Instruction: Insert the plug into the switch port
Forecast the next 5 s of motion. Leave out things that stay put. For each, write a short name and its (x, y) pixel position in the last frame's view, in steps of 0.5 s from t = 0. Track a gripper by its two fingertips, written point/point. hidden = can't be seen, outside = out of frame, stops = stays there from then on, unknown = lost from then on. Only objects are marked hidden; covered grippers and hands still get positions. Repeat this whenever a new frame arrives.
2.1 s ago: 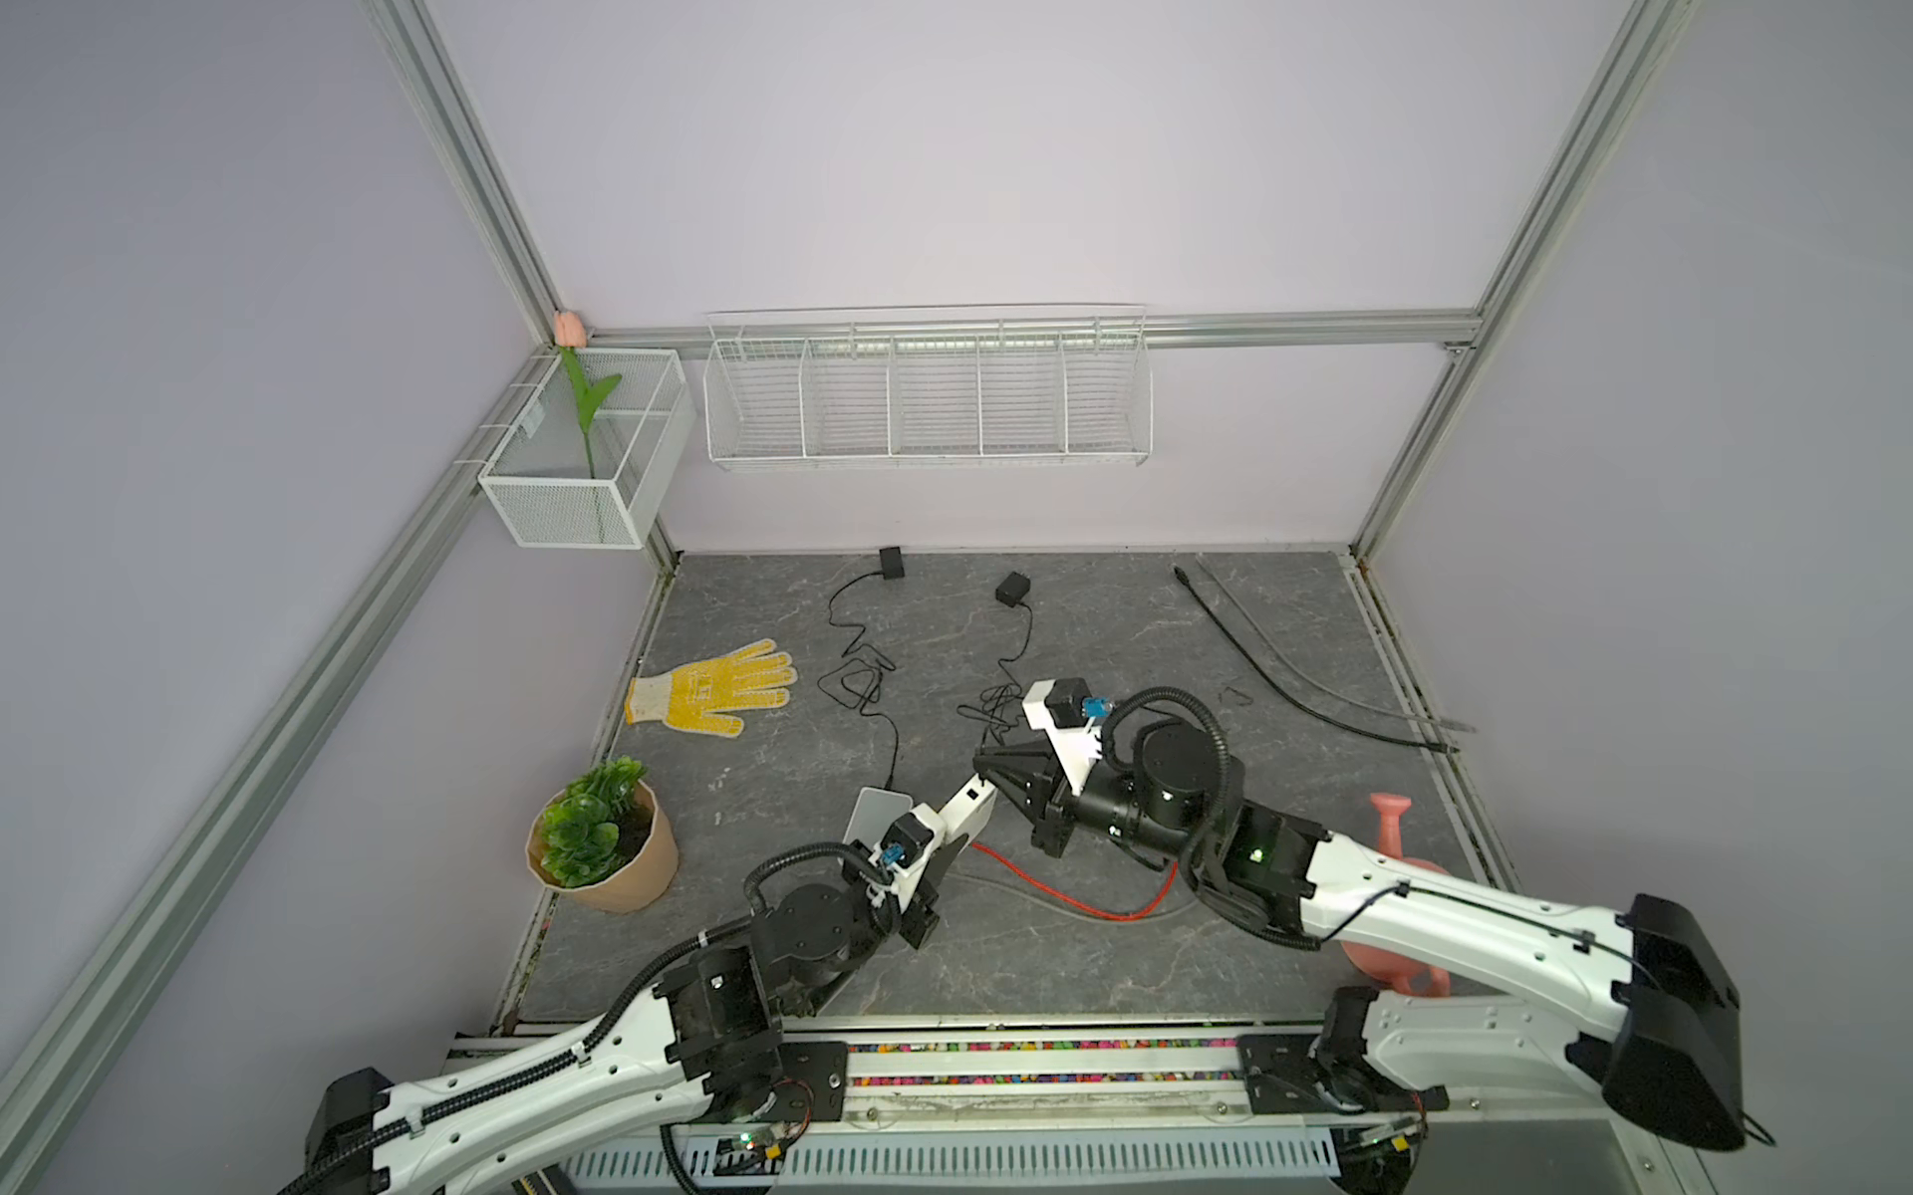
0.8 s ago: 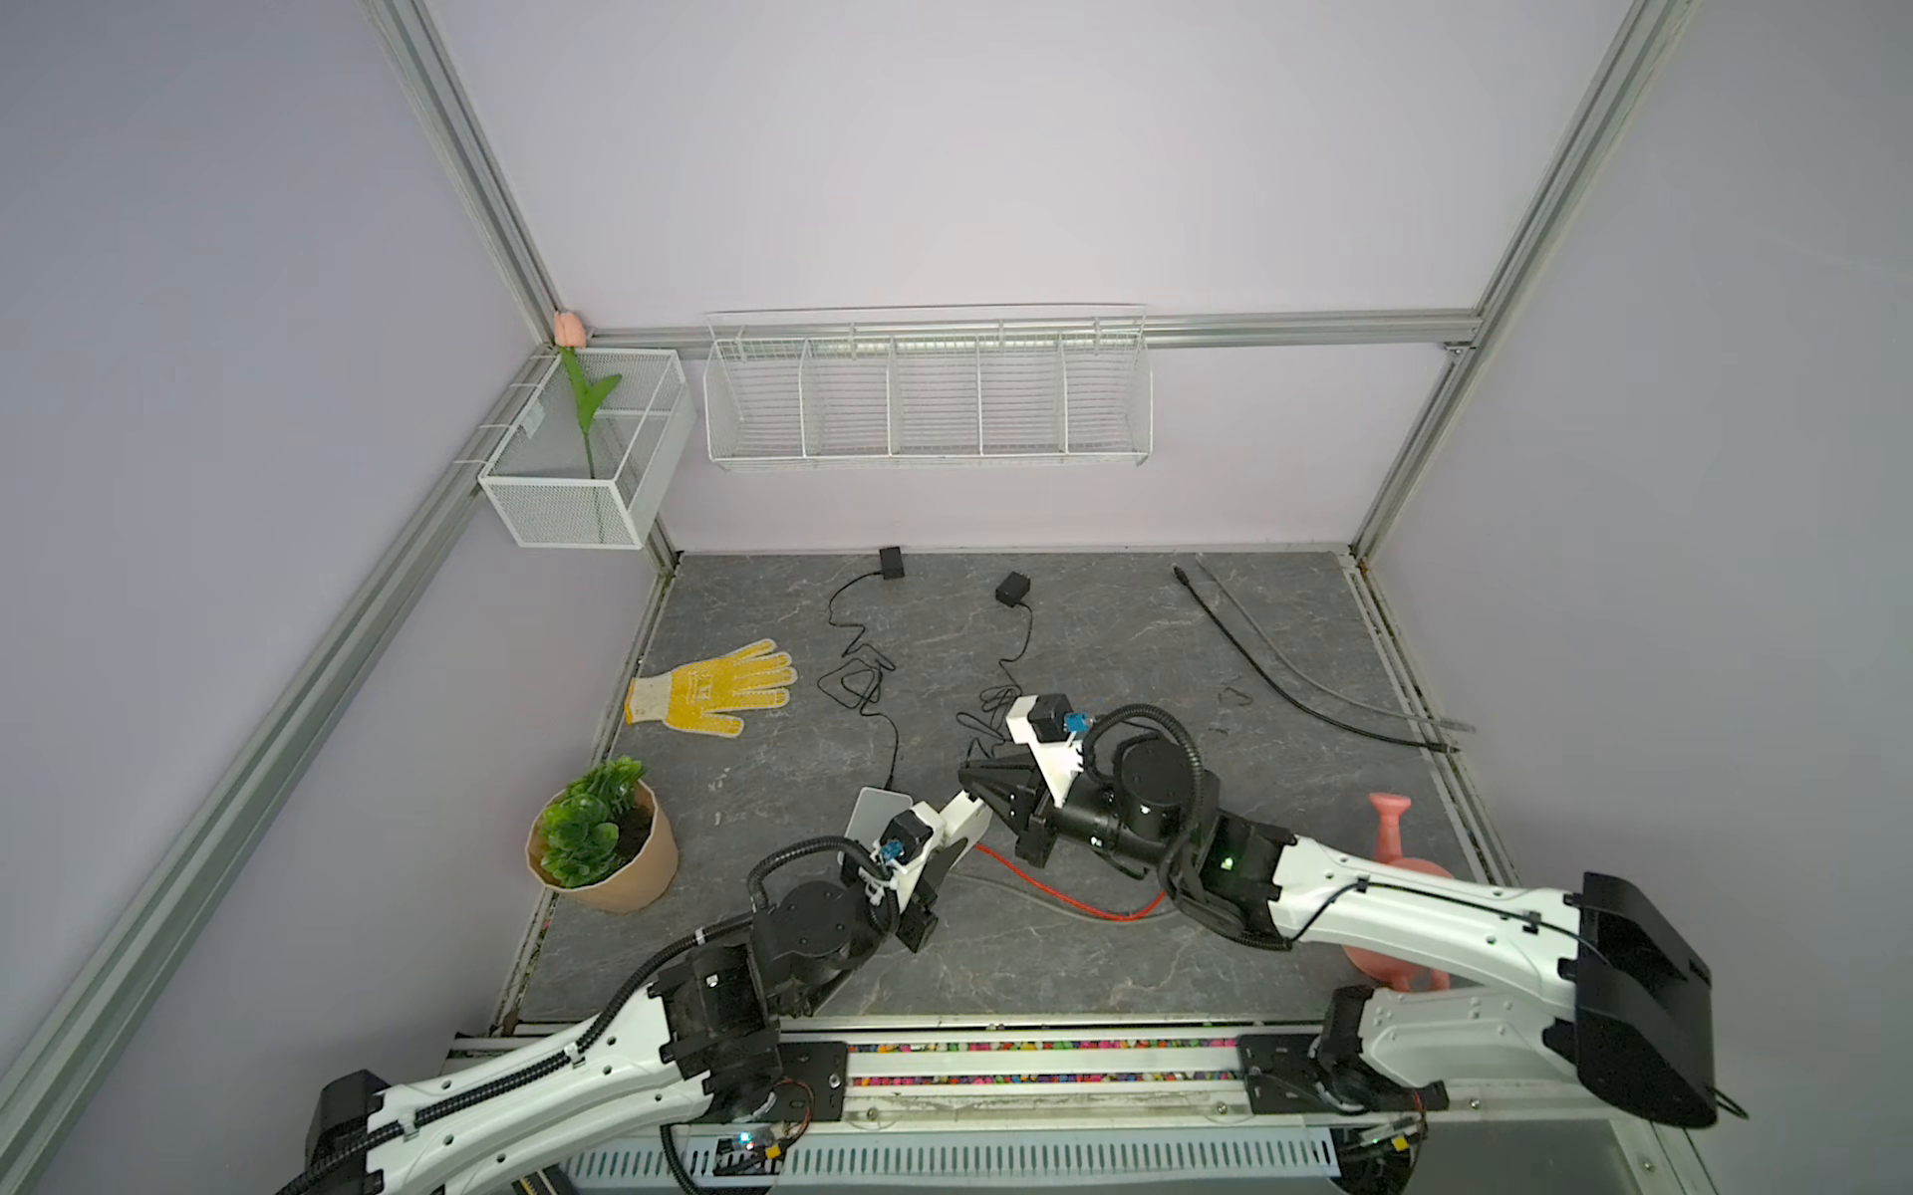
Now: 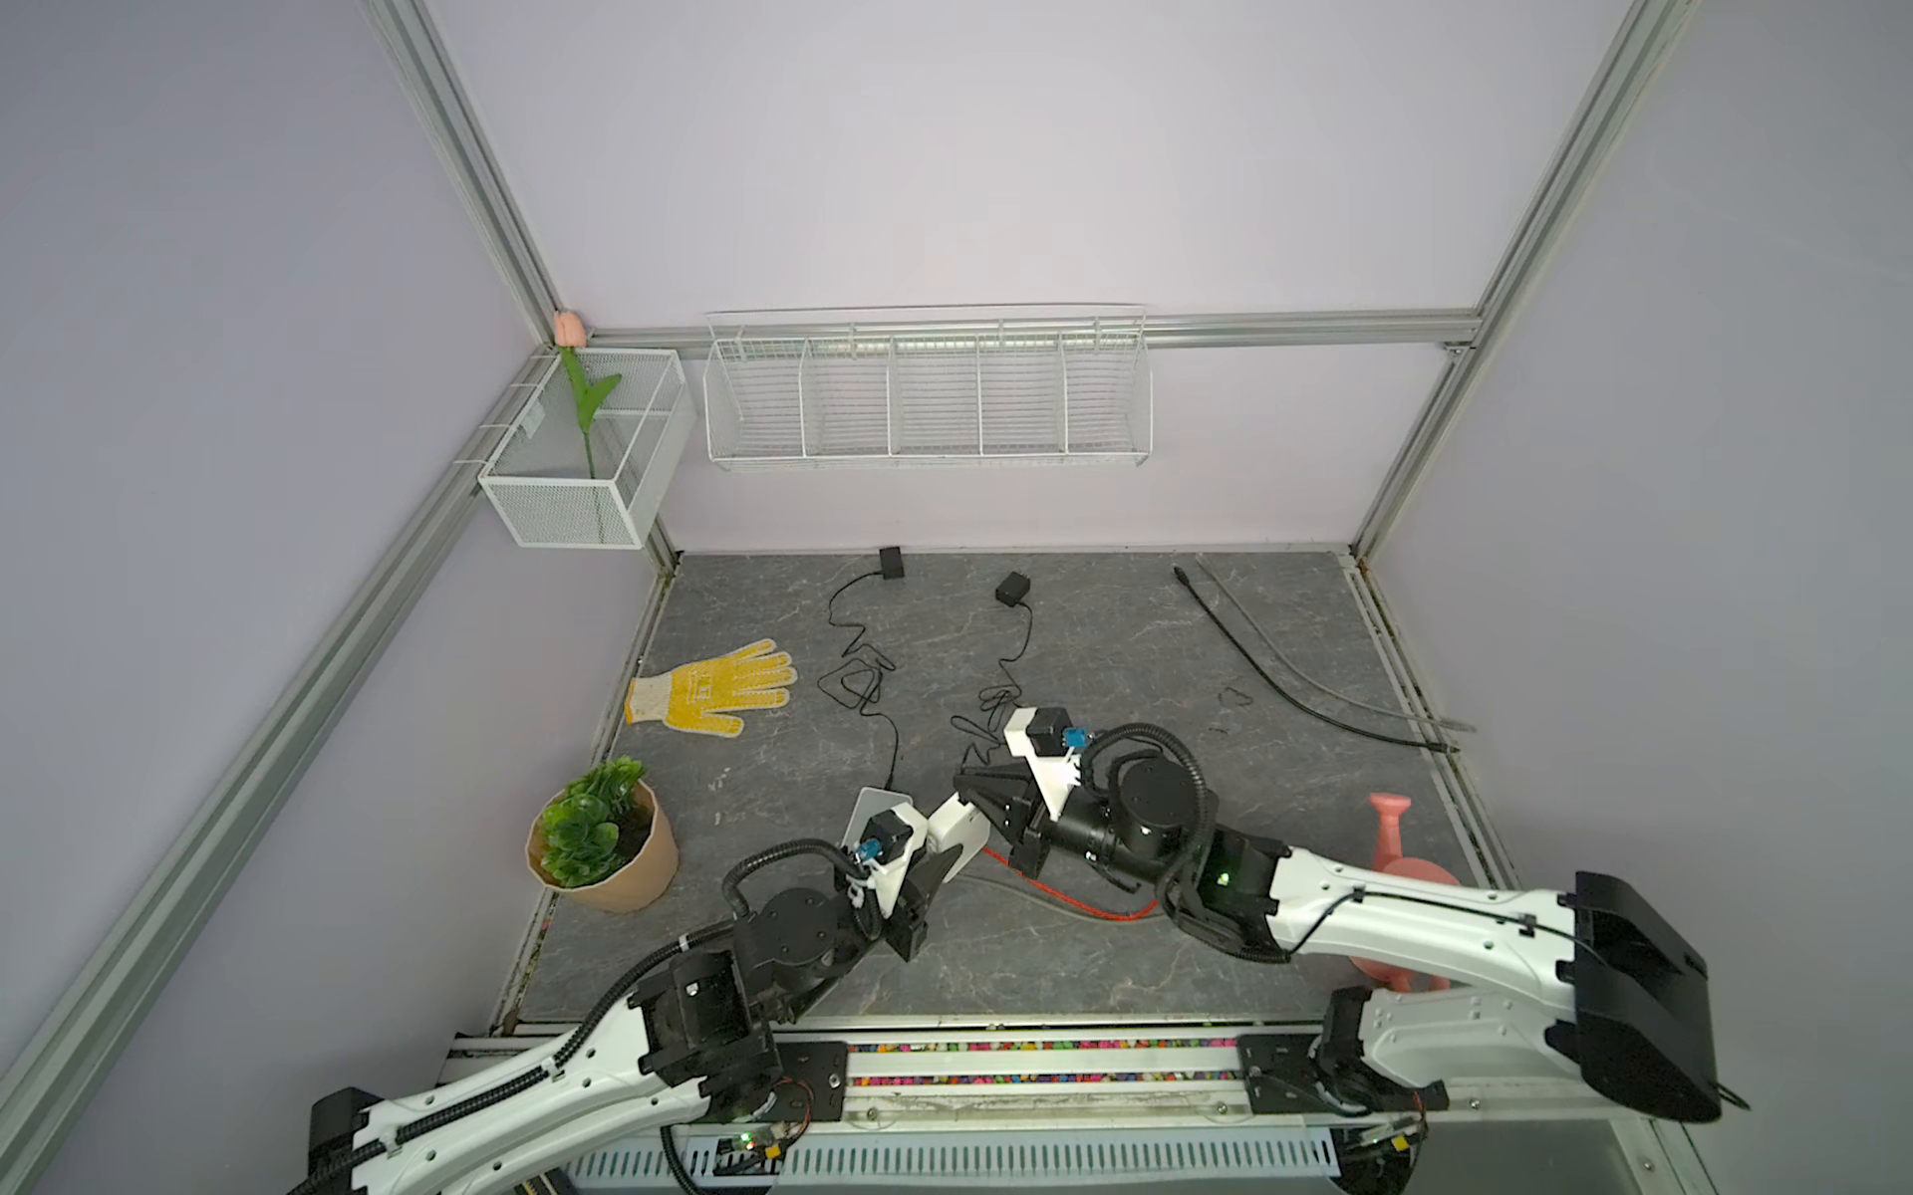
white network switch: (951, 836) (941, 841) (931, 845) (918, 848) (920, 798) (955, 748) (988, 711) (992, 722) (1002, 743) (1007, 744) (991, 741)
black power adapter with thin cord: (998, 675) (997, 677) (996, 678) (995, 678) (991, 669) hidden hidden hidden (1019, 636) (1017, 636) (1004, 629)
left gripper: (930, 828)/(960, 851) (920, 832)/(950, 854) (911, 836)/(940, 857) (899, 839)/(929, 857) (899, 804)/(927, 817) (940, 750)/(970, 762) (980, 707)/(1013, 719) (990, 706)/(1015, 721) (1007, 695)/(1019, 718) (982, 707)/(981, 739) (979, 718)/(979, 749)
right gripper: (953, 777)/(956, 789) (944, 781)/(947, 793) (934, 785)/(938, 797) (921, 788)/(924, 800) (927, 839)/(940, 856) (1013, 808)/(1030, 838) (1100, 763)/(1118, 806) (1125, 743)/(1139, 786) (1161, 714)/(1166, 753) (1087, 715)/(1095, 752) (1029, 707)/(1038, 741)

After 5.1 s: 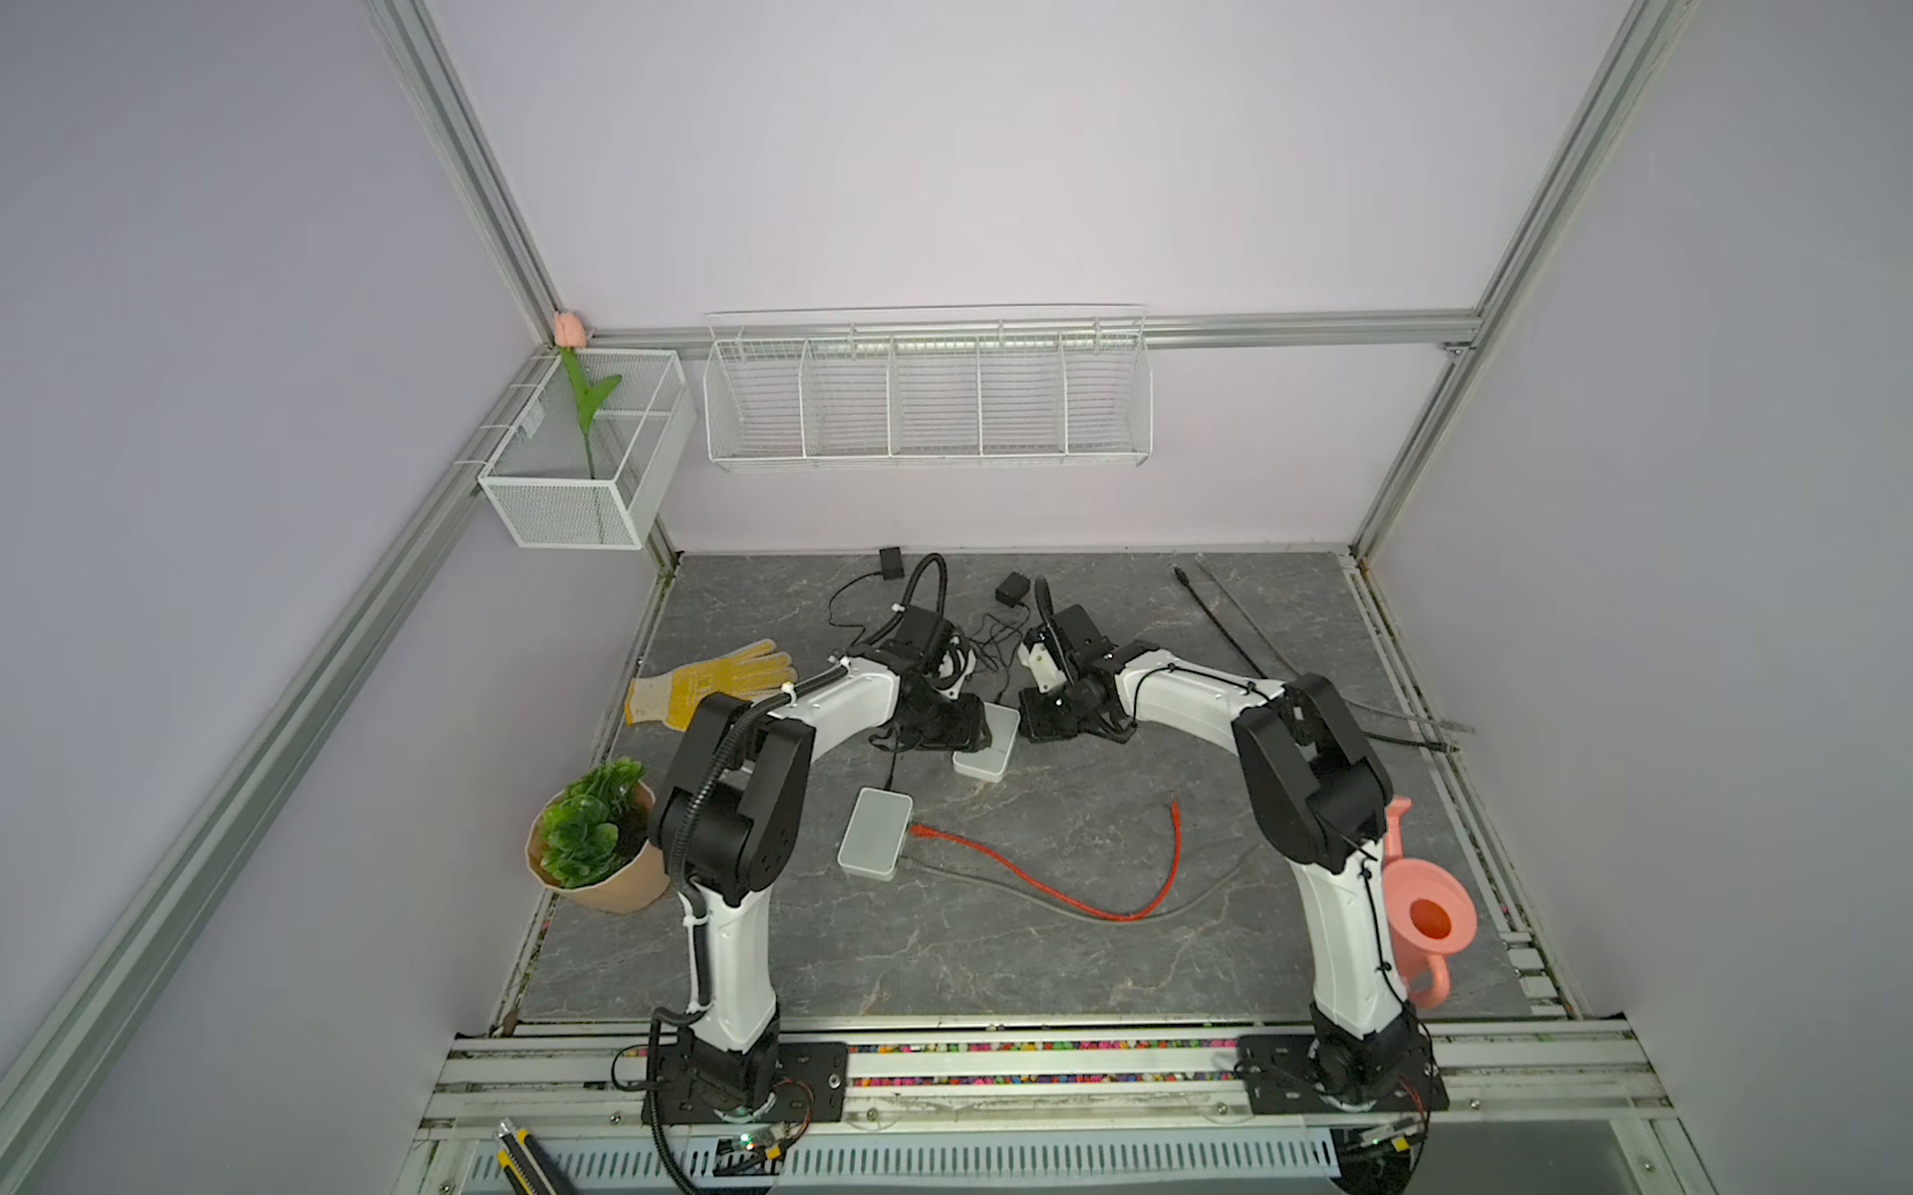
black ethernet cable: (1288, 699) (1288, 699) (1288, 699) (1276, 695) (1245, 685) (1214, 675) (1167, 681) (1114, 700) (1095, 721) (1088, 768) (1092, 792)
left gripper: (980, 720)/(980, 750) (979, 713)/(978, 742) (978, 706)/(976, 734) (979, 702)/(976, 729) (983, 703)/(979, 729) (987, 704)/(982, 729) (1010, 695)/(998, 720) (1035, 654)/(1026, 688) (1044, 628)/(1041, 654) (1050, 646)/(1047, 658) (1059, 670)/(1057, 684)
right gripper: (1019, 705)/(1028, 738) (1089, 674)/(1097, 705) (1159, 643)/(1166, 671) (1199, 620)/(1205, 646) (1193, 610)/(1198, 633) (1187, 600)/(1191, 620) (1157, 627)/(1161, 644) (1112, 687)/(1120, 702) (1098, 730)/(1105, 745) (1088, 728)/(1122, 781) (1063, 703)/(1085, 742)

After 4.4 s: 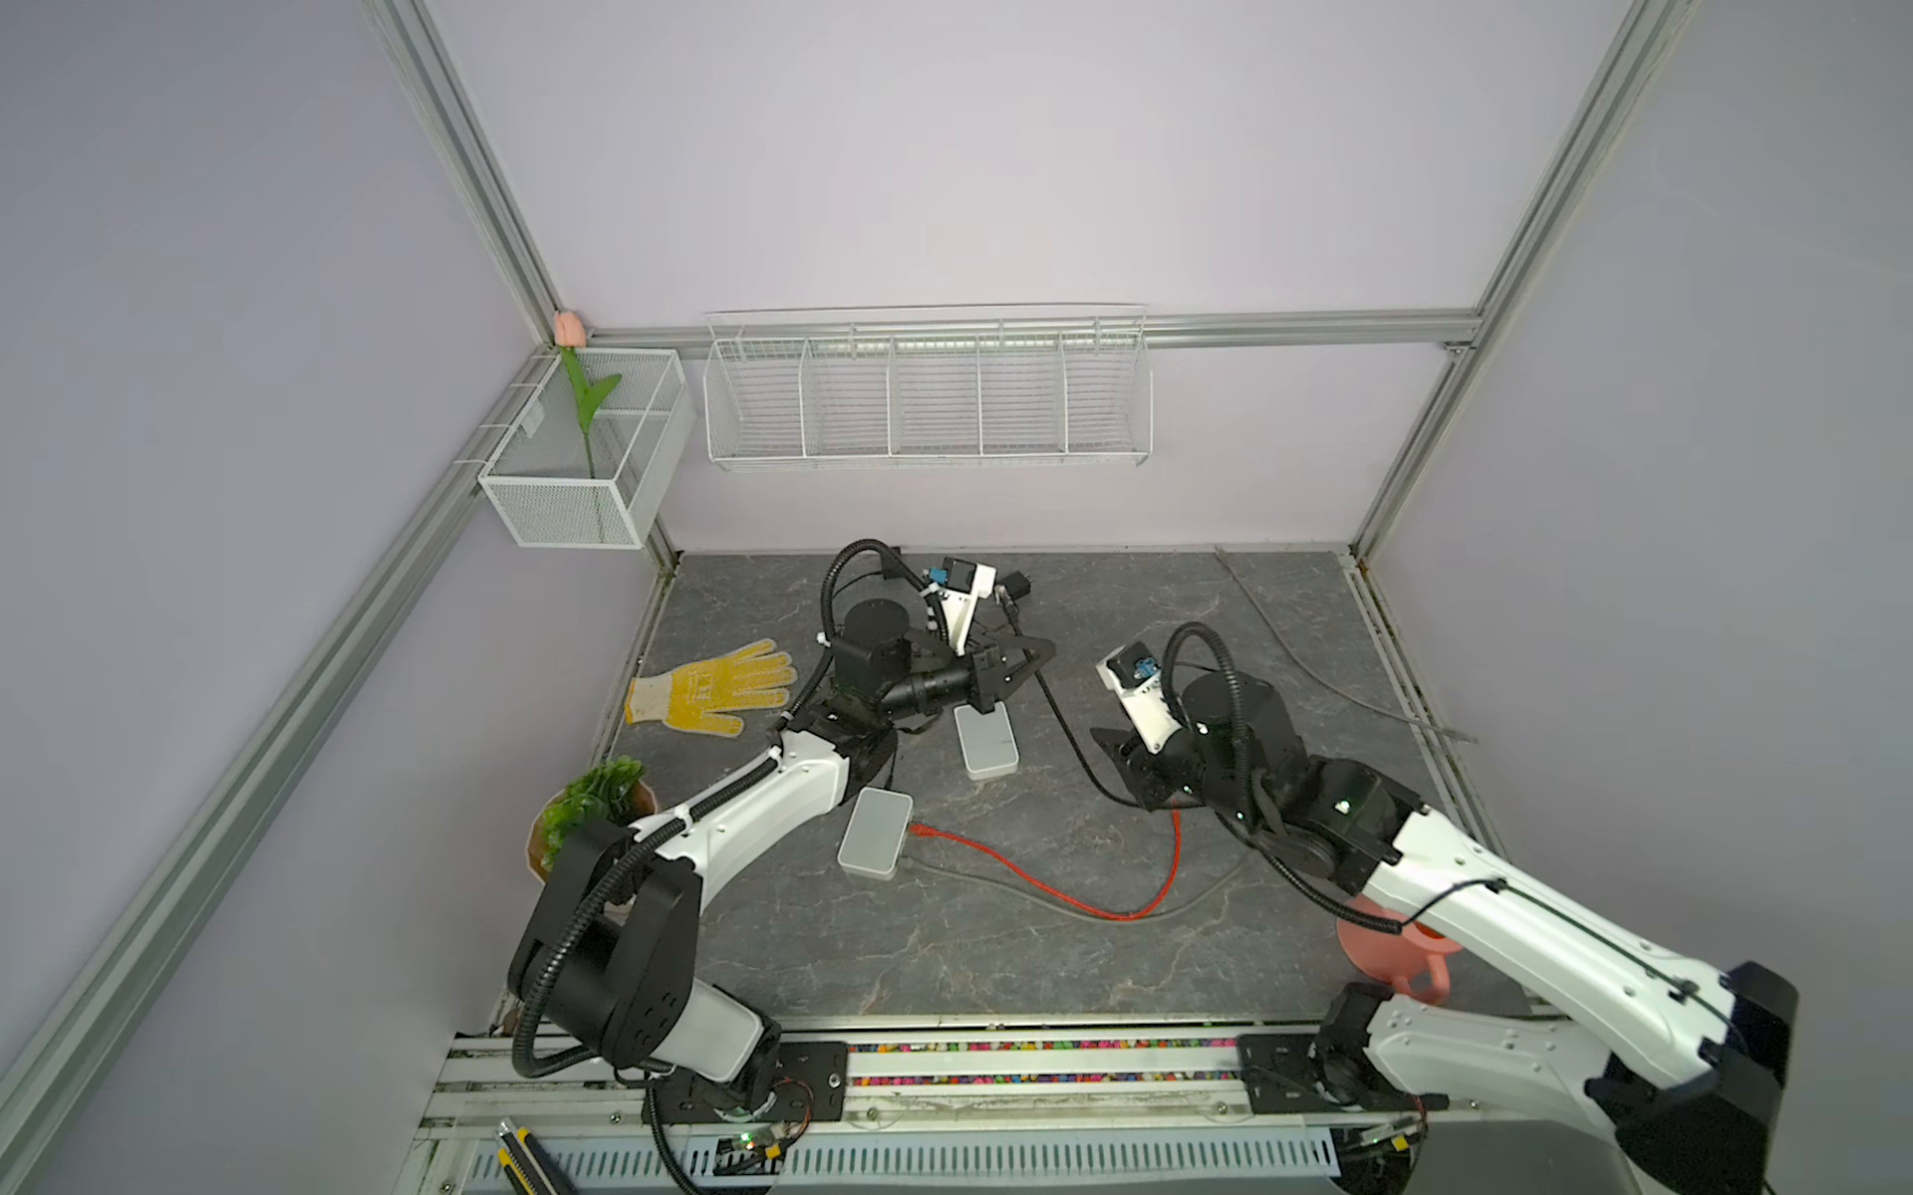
black ethernet cable: (1088, 765) (1091, 788) (1095, 812) (1109, 820) (1134, 809) (1132, 835) (1121, 856) (1105, 853) (1109, 831) (1117, 807) (1120, 791)
left gripper: (1049, 642)/(1046, 654) (1057, 667)/(1056, 680) (1066, 692)/(1065, 706) (1055, 698)/(1064, 729) (1018, 688)/(1045, 750) (999, 694)/(1028, 752) (1005, 699)/(1025, 749) (1019, 713)/(1025, 742) (1007, 705)/(1010, 729) (994, 695)/(993, 715) (984, 687)/(980, 707)
right gripper: (1091, 732)/(1127, 786) (1066, 706)/(1090, 747) (1041, 680)/(1054, 708) (1038, 670)/(1044, 688) (1059, 679)/(1065, 691) (1045, 718)/(1053, 732) (1026, 745)/(1036, 761) (1015, 745)/(1027, 763) (1010, 726)/(1021, 743) (1002, 704)/(1012, 722) (993, 694)/(1003, 712)

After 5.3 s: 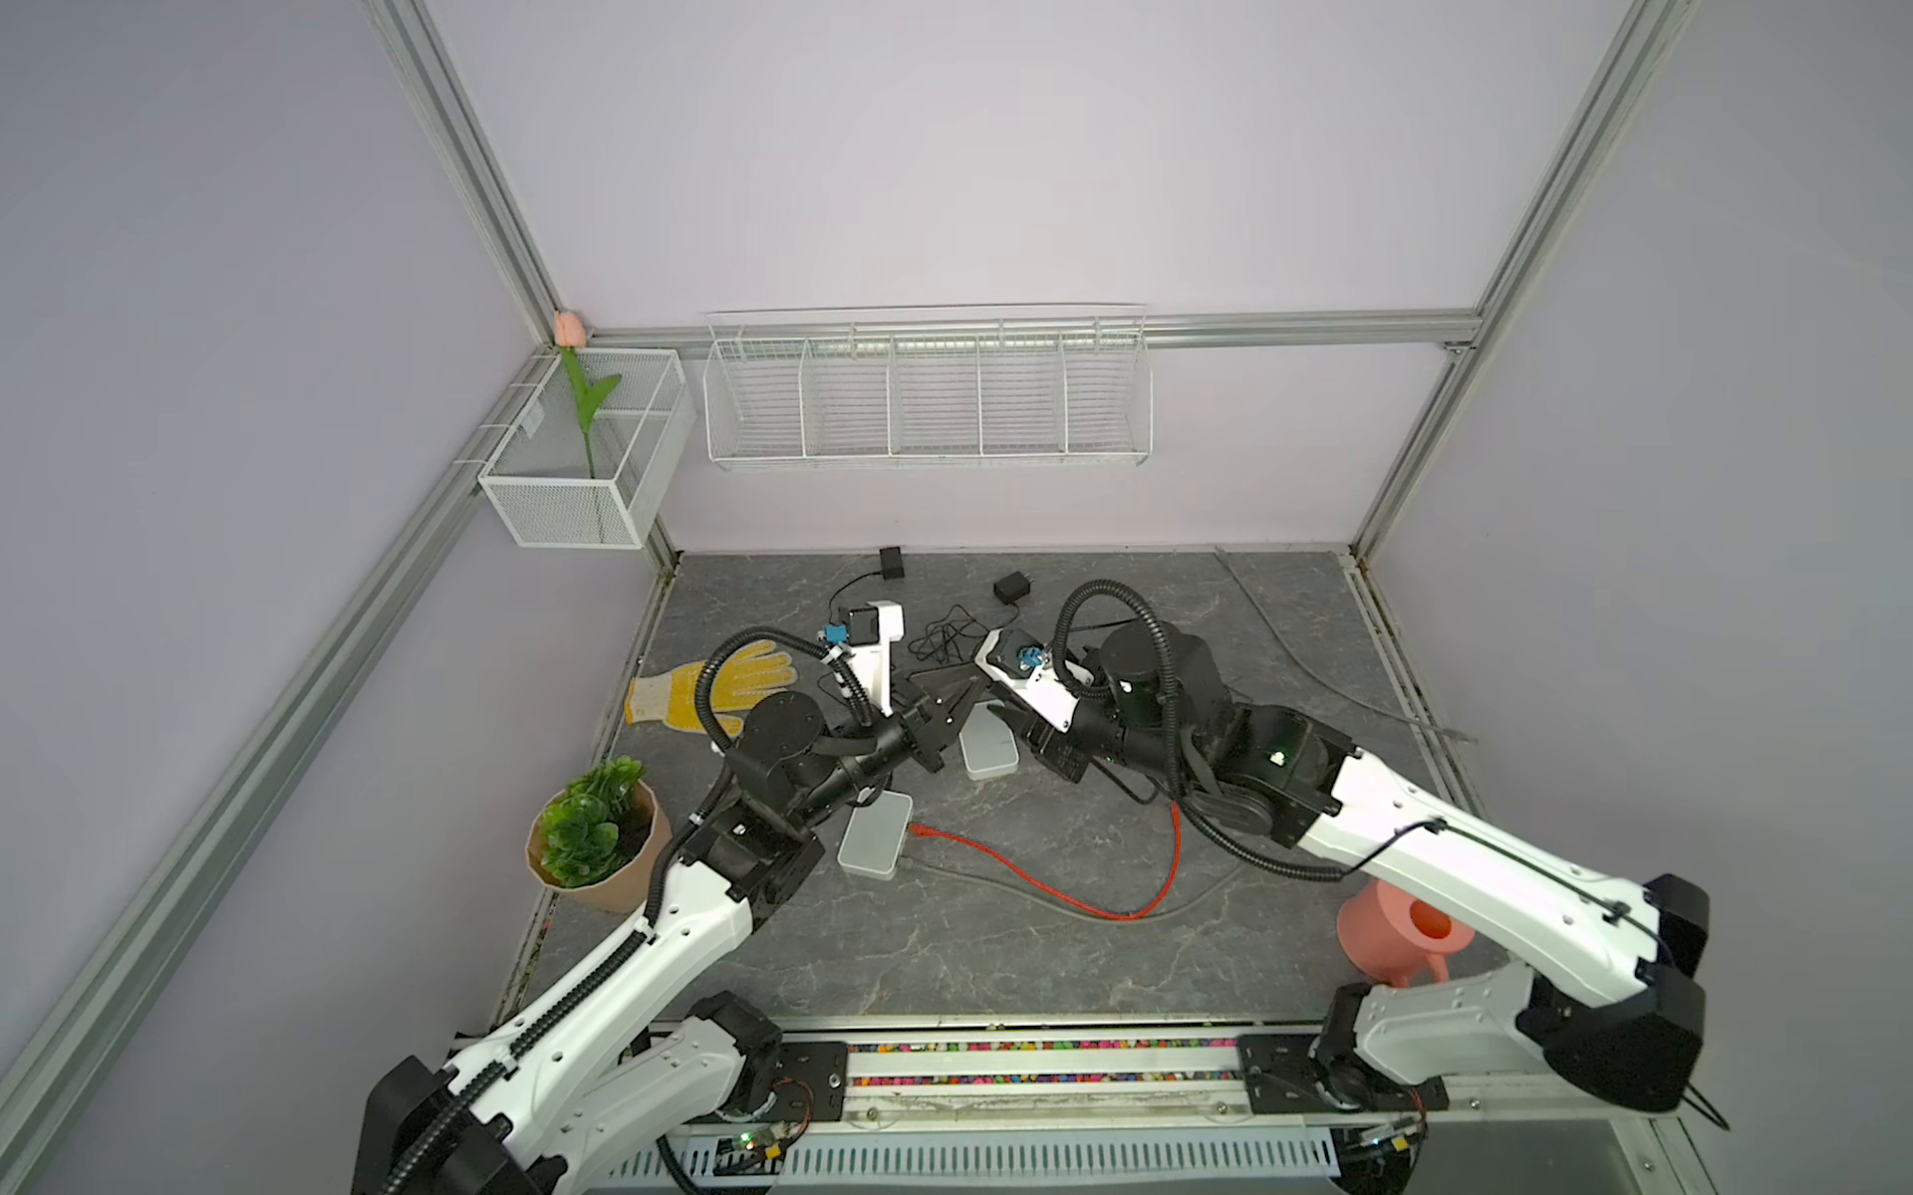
black ethernet cable: (1118, 786) (1137, 768) (1180, 737) (1171, 769) (1167, 784) (1163, 799) (1160, 813) stops
left gripper: (980, 684)/(974, 705) (972, 680)/(967, 711) (976, 672)/(967, 718) (998, 705)/(992, 735) (993, 702)/(987, 732) (988, 699)/(982, 729) (983, 697)/(977, 726) (970, 703)/(964, 733) (958, 710)/(952, 740) stops
right gripper: (986, 696)/(998, 714) (1014, 695)/(1029, 713) (1072, 687)/(1084, 699) (1054, 732)/(1066, 744) (1040, 740)/(1052, 753) (1026, 748)/(1038, 762) (1013, 756)/(1025, 771) (1006, 762)/(1018, 775) stops

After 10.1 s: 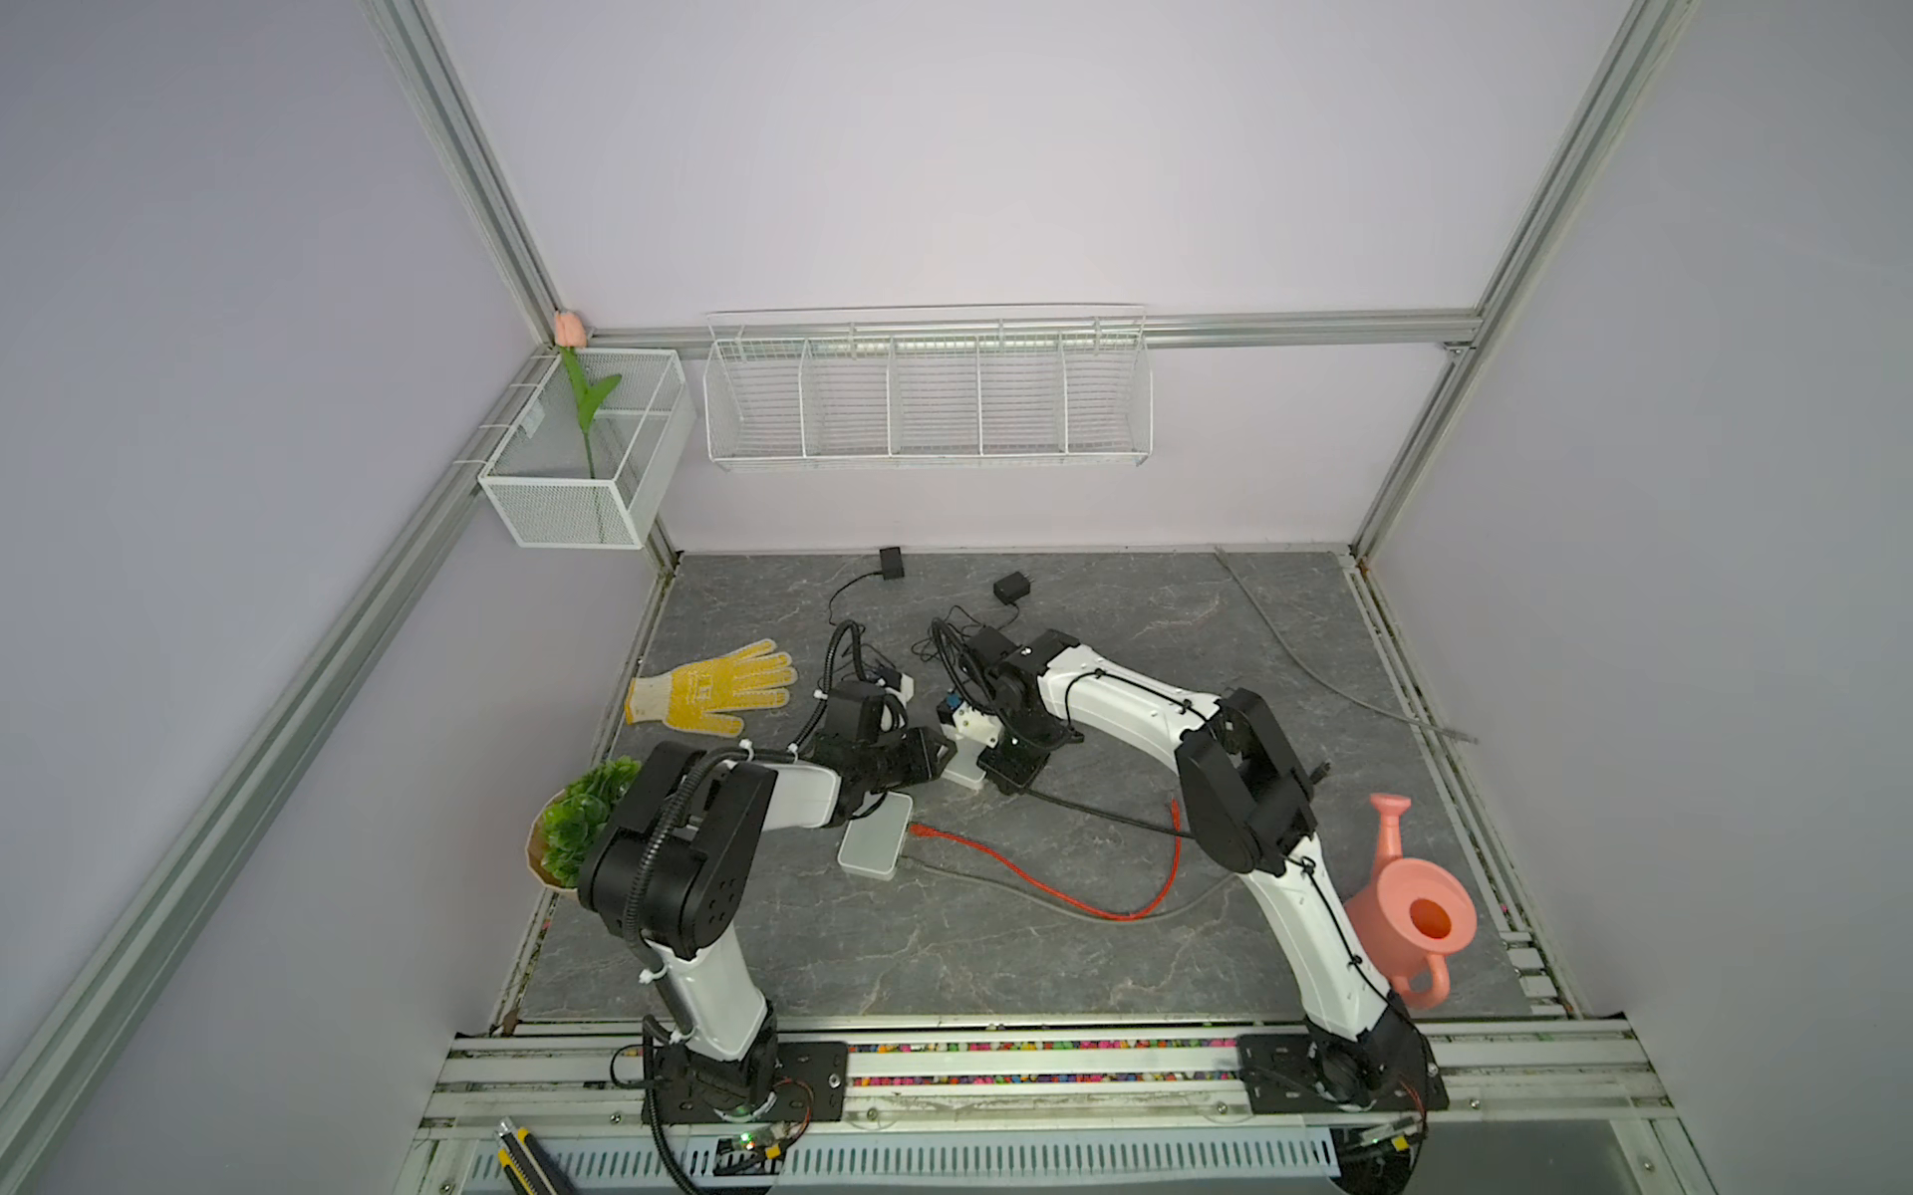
black ethernet cable: (1154, 825) (1149, 796) (1145, 768) stops
right gripper: (980, 762)/(992, 777) (979, 766)/(991, 780) (1036, 703)/(1048, 722) (1175, 609)/(1185, 636) (1247, 620)/(1254, 644) (1235, 617)/(1242, 642) (1222, 613)/(1231, 640) (1237, 604)/(1244, 629) (1253, 611)/(1261, 635) (1246, 623)/(1256, 647) (1229, 612)/(1234, 636)

